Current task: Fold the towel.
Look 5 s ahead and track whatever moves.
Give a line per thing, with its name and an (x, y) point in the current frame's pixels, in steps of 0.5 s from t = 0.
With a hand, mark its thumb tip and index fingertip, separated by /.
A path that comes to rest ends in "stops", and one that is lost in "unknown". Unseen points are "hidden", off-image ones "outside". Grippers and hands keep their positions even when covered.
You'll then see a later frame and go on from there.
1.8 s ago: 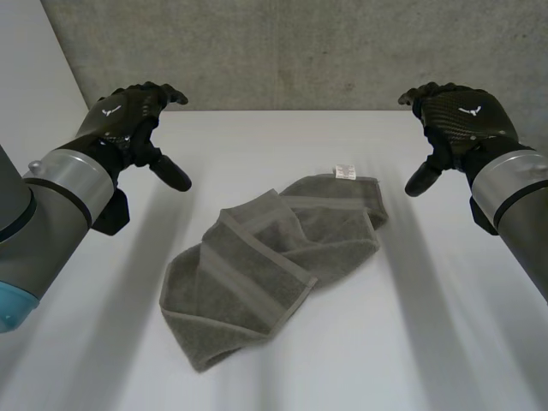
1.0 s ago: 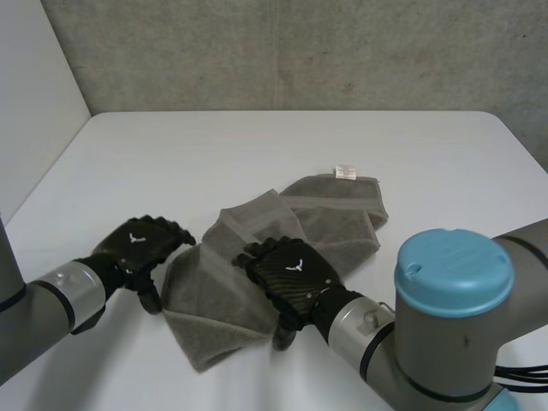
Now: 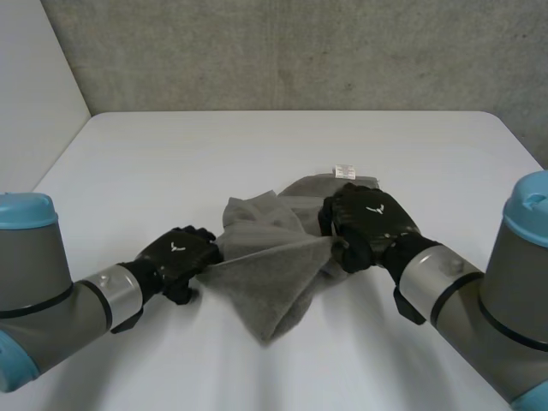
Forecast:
gray towel: (288, 246) (291, 244) (280, 236) (268, 229) (264, 225) (271, 227) (278, 229) (279, 228) (279, 227) (278, 227) (274, 225)
left hand: (193, 295)/(219, 262) (216, 250)/(235, 222) (213, 253)/(230, 227) (210, 257)/(225, 232) (198, 254)/(210, 231) (170, 244)/(179, 224) (143, 233)/(149, 216) (141, 230)/(147, 214) (139, 228)/(145, 212) (134, 222)/(141, 207) (118, 204)/(125, 190)
right hand: (337, 252)/(325, 235) (353, 241)/(339, 224) (361, 246)/(344, 227) (369, 252)/(350, 229) (379, 253)/(360, 230) (395, 249)/(378, 228) (410, 245)/(396, 227) (412, 257)/(395, 231) (414, 268)/(394, 235) (416, 270)/(394, 233) (419, 234)/(401, 206)

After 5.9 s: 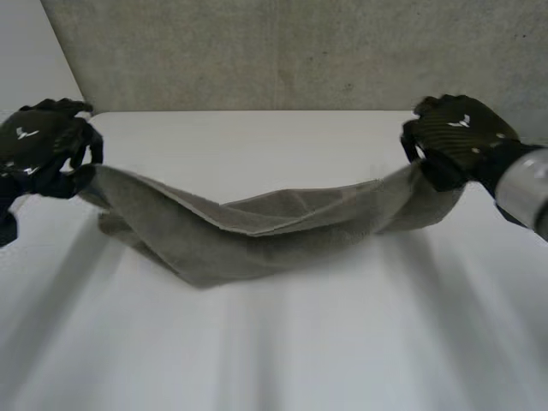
gray towel: (267, 222) (260, 93) (288, 183) (282, 203) (282, 209) (286, 203) (291, 187) (296, 170) (293, 224) (294, 235) (295, 245)
left hand: (91, 172)/(98, 160) outside (143, 188)/(152, 175) (135, 225)/(142, 215) (129, 232)/(135, 223) (118, 213)/(124, 202) (101, 179)/(108, 164) (84, 146)/(92, 127) (94, 167)/(102, 146) (120, 193)/(129, 174) (137, 210)/(149, 185)
right hand: (424, 169)/(414, 158) outside (433, 201)/(421, 186) (439, 248)/(424, 226) (441, 266)/(426, 241) (453, 244)/(439, 223) (476, 203)/(461, 184) (499, 163)/(484, 146) (482, 201)/(456, 175) (452, 205)/(430, 181) (438, 199)/(417, 165)

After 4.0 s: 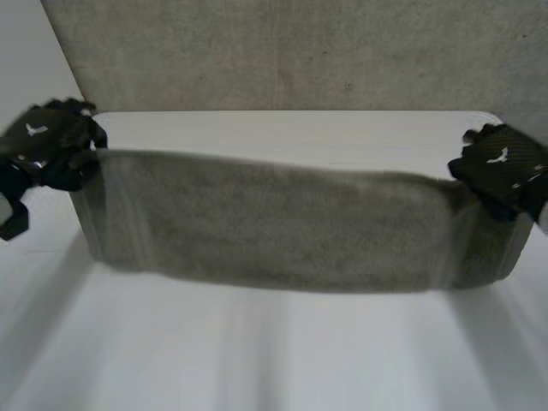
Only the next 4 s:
gray towel: (293, 224) (294, 235) (295, 245) (295, 249) (300, 249) (328, 249) (317, 254) (301, 259) (301, 259)
left hand: (94, 167)/(102, 146) (120, 193)/(129, 174) (137, 210)/(149, 185) (127, 205)/(144, 146) (133, 229)/(149, 162) (132, 230)/(148, 165) (139, 227)/(157, 162) (158, 231)/(176, 167) (218, 263)/(231, 211)
right hand: (482, 201)/(456, 175) (452, 205)/(430, 181) (438, 199)/(417, 165) (472, 189)/(447, 111) (466, 282)/(437, 217) (524, 215)/(507, 175) (417, 209)/(389, 154) (314, 230)/(274, 159) (388, 299)/(365, 250)

